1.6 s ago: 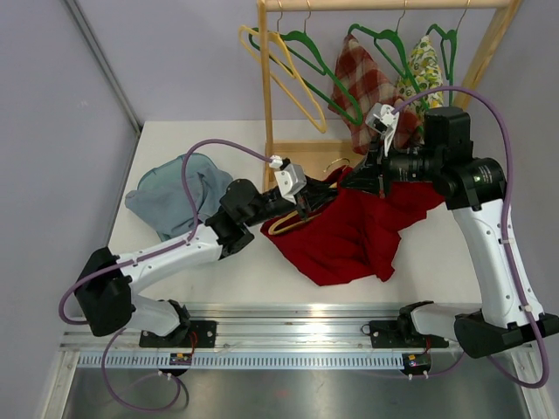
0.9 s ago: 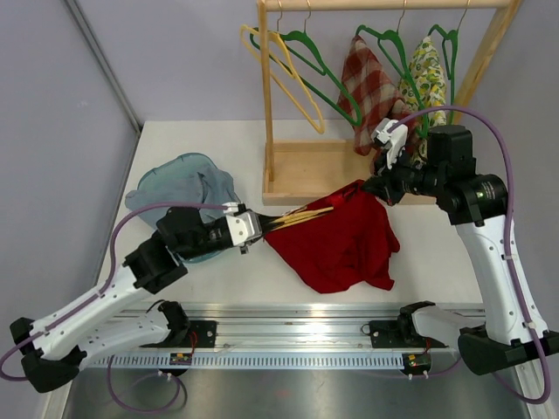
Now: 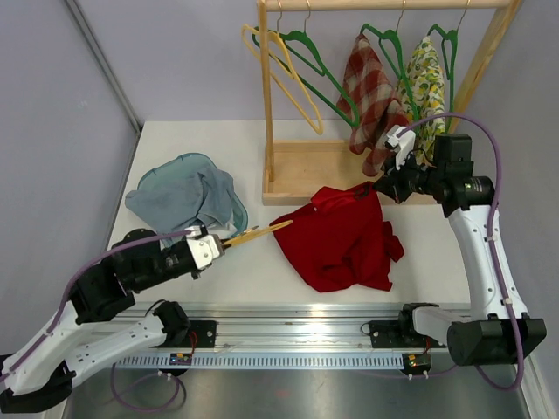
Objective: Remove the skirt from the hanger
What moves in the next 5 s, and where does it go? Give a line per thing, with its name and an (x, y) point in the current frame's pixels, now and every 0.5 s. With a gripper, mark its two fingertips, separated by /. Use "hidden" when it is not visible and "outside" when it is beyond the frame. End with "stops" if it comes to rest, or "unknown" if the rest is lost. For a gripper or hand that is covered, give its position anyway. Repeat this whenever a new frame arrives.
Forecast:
yellow hanger: (246, 236) (259, 232) (275, 234) (289, 239) (289, 232) (336, 205) (362, 188) (370, 156) (373, 105) (341, 62) (324, 72)
robot's left gripper: (231, 243)/(232, 243) (211, 239)/(211, 239) (257, 239)/(257, 240) (270, 243)/(270, 243) (272, 234)/(273, 239) (228, 205)/(252, 239) (227, 214)/(250, 245) (227, 214)/(250, 245) (227, 214)/(250, 245) (228, 216)/(250, 246) (233, 217)/(255, 247)
robot's right gripper: (372, 186)/(372, 186) (369, 219)/(369, 219) (365, 227)/(376, 203) (341, 251)/(335, 222) (338, 238)/(338, 238) (383, 231)/(383, 231) (398, 228)/(398, 228) (407, 217)/(407, 217) (403, 148)/(403, 148) (366, 99)/(366, 99) (350, 112)/(353, 110)

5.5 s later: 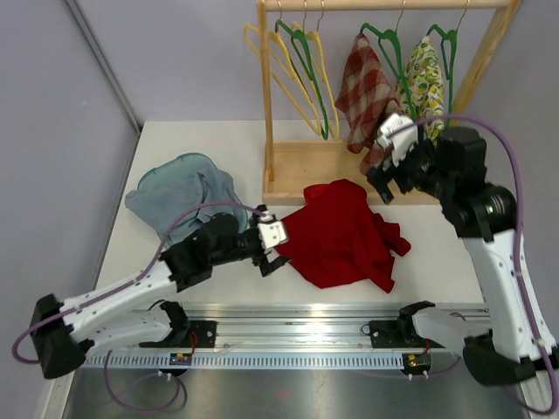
red skirt: (337, 235) (337, 235) (333, 235) (261, 221) (189, 207) (173, 182) (172, 176) (190, 193) stops
robot's left gripper: (280, 224)/(292, 257) (326, 234)/(343, 258) (330, 244)/(330, 244) (258, 190)/(259, 191) (155, 113)/(156, 113) (68, 35)/(68, 35) (154, 114)/(154, 114) (192, 194)/(193, 194) (183, 200)/(196, 192) (158, 168)/(191, 161) (190, 203)/(219, 212)
robot's right gripper: (368, 177)/(394, 148) (367, 228)/(390, 210) (371, 219)/(396, 204) (376, 215)/(402, 202) (378, 213)/(405, 202) (379, 213)/(406, 202) (379, 213)/(406, 203) (380, 213)/(407, 202) (381, 213)/(408, 201) (385, 209)/(410, 187) (411, 98)/(434, 89)

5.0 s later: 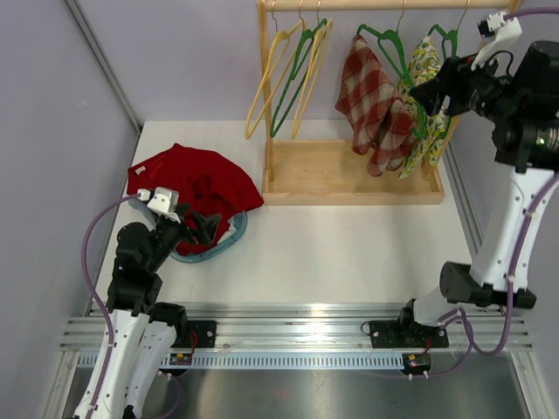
red plaid skirt: (375, 107) (373, 105) (371, 102) (372, 107) (376, 128) (380, 159) (364, 212) (356, 227) (354, 234) (330, 236) (291, 254)
green hanger: (392, 73) (391, 73) (390, 71) (387, 72) (391, 80) (388, 115) (370, 171) (361, 186) (359, 192) (369, 193) (378, 193)
robot's left gripper: (190, 204)/(219, 213) (190, 204)/(219, 214) (190, 204)/(219, 214) (194, 204)/(222, 216) (197, 206)/(225, 219) (214, 207)/(238, 226) (282, 227)/(300, 251) (348, 223)/(370, 237) (357, 227)/(358, 227) (313, 209)/(313, 209) (282, 198)/(282, 198)
robot's right gripper: (411, 91)/(434, 84) (402, 90)/(413, 88) (404, 87)/(404, 87) (404, 81)/(405, 81) (412, 75)/(412, 75) (410, 110)/(410, 110) (391, 175)/(391, 175) (382, 188)/(383, 188) (388, 188)/(389, 188) (390, 193)/(391, 193) (398, 193)/(399, 193)

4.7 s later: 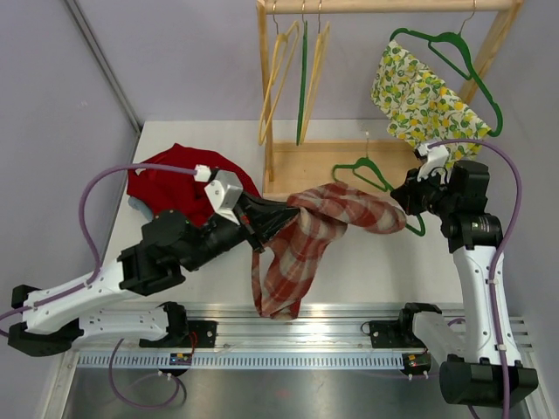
red plaid skirt: (314, 236) (275, 266) (329, 257) (341, 258) (341, 258) (341, 258) (341, 258) (340, 259) (316, 269) (244, 206) (171, 174)
green hanger: (376, 192) (379, 193) (387, 162) (391, 114) (377, 76) (359, 75) (342, 73) (351, 79) (344, 75) (351, 78) (345, 75)
robot's left gripper: (298, 206)/(298, 206) (307, 206)/(307, 206) (315, 229)/(332, 250) (283, 231)/(302, 262) (266, 238)/(287, 266) (268, 243)/(288, 270) (314, 253)/(316, 288) (338, 273)/(336, 287) (322, 248)/(322, 248) (221, 160)/(221, 161) (153, 141)/(153, 141)
robot's right gripper: (394, 192)/(394, 192) (397, 193)/(397, 193) (408, 169)/(408, 169) (420, 111)/(420, 111) (396, 78)/(396, 78) (374, 85)/(374, 84) (375, 160)/(406, 137) (372, 214)/(395, 197) (374, 210)/(399, 194) (378, 207)/(405, 193) (381, 204)/(408, 192)

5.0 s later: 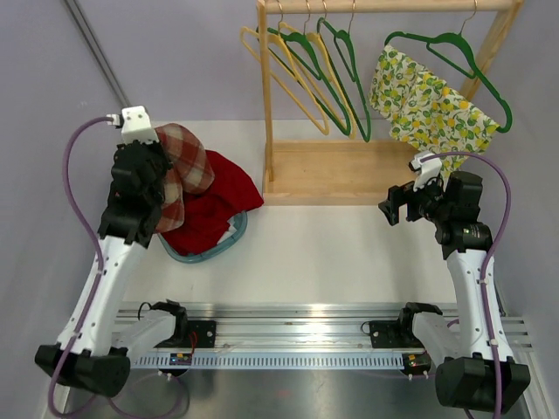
red plaid skirt: (171, 173) (172, 191) stops
lemon print skirt: (431, 107) (431, 108) (431, 107) (431, 107) (431, 107) (431, 107) (424, 109) (416, 103) (419, 146) (395, 214) (375, 237)
green hanger: (450, 74) (450, 74) (450, 74) (450, 74) (450, 74) (448, 74) (442, 76) (439, 62) (434, 108) (398, 176) (372, 203)
robot's left gripper: (153, 141)/(153, 141) (192, 176)/(193, 176) (178, 170)/(203, 156) (179, 171)/(209, 171) (193, 198)/(222, 206) (195, 199)/(223, 208) (195, 199)/(223, 208) (196, 200)/(224, 209) (208, 201)/(233, 214) (263, 221)/(281, 243) (320, 229)/(341, 249)
robot's right gripper: (380, 205)/(407, 192) (382, 204)/(409, 191) (384, 205)/(412, 192) (405, 169)/(438, 153) (466, 92)/(508, 86) (474, 101)/(495, 97) (468, 106)/(468, 106) (472, 86)/(472, 86) (462, 123)/(462, 123) (422, 202)/(422, 202) (403, 221)/(403, 221)

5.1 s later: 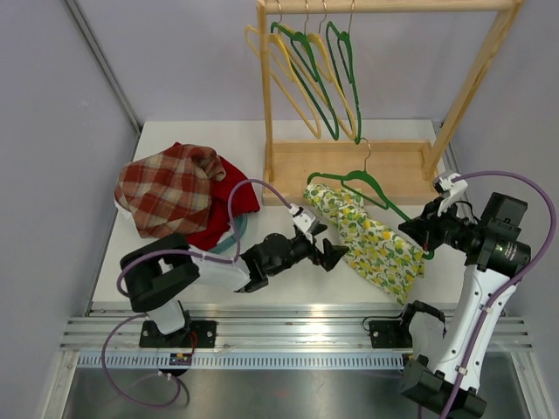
lemon print skirt: (371, 240) (369, 247) (365, 234) (310, 248) (302, 261) (304, 261) stops
green hanger: (368, 207) (369, 210) (388, 203) (398, 191) (413, 156) (426, 92) (394, 70) (387, 76) (382, 74) (386, 78) (378, 74)
robot's left gripper: (327, 226)/(348, 245) (349, 224)/(350, 225) (337, 219)/(337, 219) (304, 218)/(305, 218) (303, 217)/(323, 242) (270, 221)/(291, 249) (259, 232)/(281, 257) (262, 237)/(284, 261) (278, 243)/(301, 262) (301, 253)/(301, 254) (256, 200)/(256, 200)
robot's right gripper: (401, 224)/(401, 224) (399, 228)/(399, 228) (414, 222)/(414, 222) (422, 210)/(422, 210) (437, 182)/(437, 182) (456, 116)/(456, 116) (421, 90)/(421, 90) (412, 103)/(415, 102) (409, 132)/(447, 118) (377, 215)/(404, 201) (375, 210)/(402, 197)

